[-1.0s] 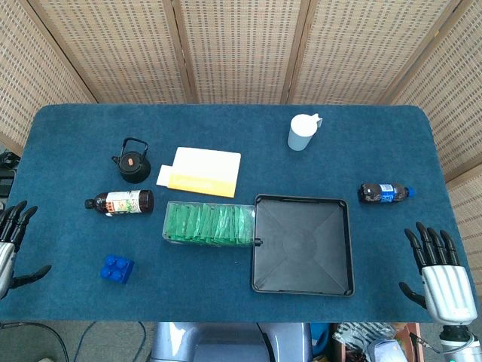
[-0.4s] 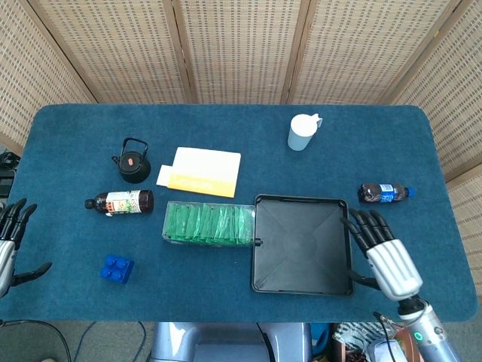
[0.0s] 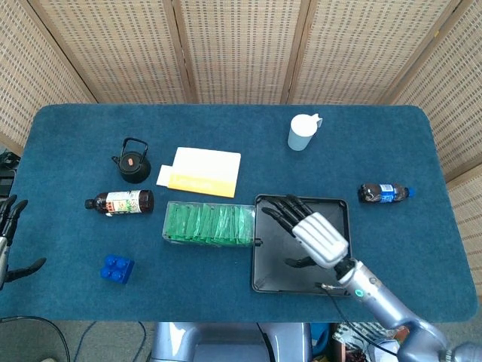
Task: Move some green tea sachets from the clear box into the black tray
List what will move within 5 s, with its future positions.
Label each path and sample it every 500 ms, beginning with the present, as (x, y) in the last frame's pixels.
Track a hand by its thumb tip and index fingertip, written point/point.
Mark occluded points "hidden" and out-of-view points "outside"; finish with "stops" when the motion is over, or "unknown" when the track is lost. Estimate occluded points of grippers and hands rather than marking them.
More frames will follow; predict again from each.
clear hinged box lid: (209, 222) (209, 222) (209, 222) (209, 218) (208, 206) (211, 190) stops
right robot hand: (285, 261)/(262, 209) (234, 249)/(213, 209) (215, 243)/(195, 209) (217, 237)/(199, 208) (219, 217)/(201, 186) (235, 189)/(223, 165) (236, 199)/(224, 179) (224, 226)/(208, 208) (216, 226)/(203, 211) stops

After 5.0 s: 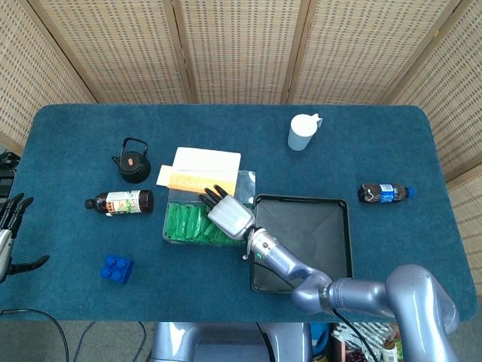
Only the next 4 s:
bunch of green tea sachets: (216, 224) (216, 224) (214, 224) (222, 221) (255, 222) (299, 243) (307, 243) stops
left robot hand: (49, 256)/(33, 198) (50, 256)/(34, 198) (50, 257)/(34, 198) (51, 258)/(35, 199) (53, 260)/(39, 201) (54, 261)/(42, 202) (55, 262)/(42, 203) (53, 263)/(37, 205) (48, 264)/(30, 207)
right robot hand: (213, 225)/(205, 210) (212, 224)/(204, 211) (209, 223)/(200, 213) (216, 219)/(206, 207) (249, 220)/(240, 207) (297, 236)/(283, 218) (325, 232)/(302, 188) (353, 247)/(342, 196) (377, 265)/(375, 214)

